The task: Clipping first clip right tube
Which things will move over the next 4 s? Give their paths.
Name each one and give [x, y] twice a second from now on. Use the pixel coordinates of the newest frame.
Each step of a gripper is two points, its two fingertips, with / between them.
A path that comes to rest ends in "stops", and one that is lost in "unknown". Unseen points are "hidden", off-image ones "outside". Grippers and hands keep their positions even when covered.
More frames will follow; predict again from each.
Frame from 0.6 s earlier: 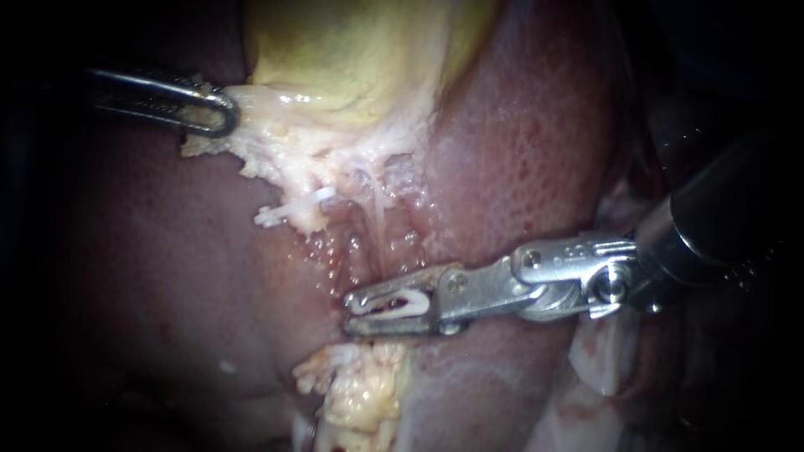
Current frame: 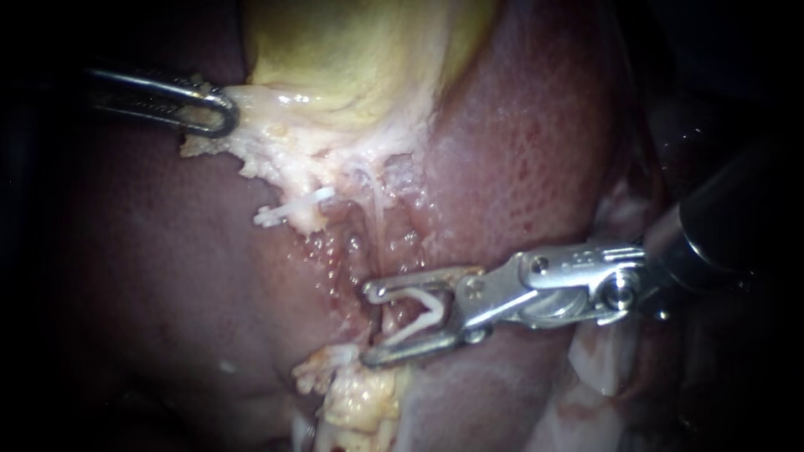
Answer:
white surgical clip: [411, 316] [415, 311] [420, 306] [412, 302] [398, 304] [391, 318] [389, 331] [385, 331] [379, 331]
right gripper: [366, 289]/[363, 358] [374, 283]/[370, 351] [382, 277]/[377, 344] [375, 274]/[368, 340] [358, 276]/[351, 343] [347, 292]/[342, 361] [342, 308]/[339, 375] [337, 317]/[334, 360] [329, 325]/[328, 340]

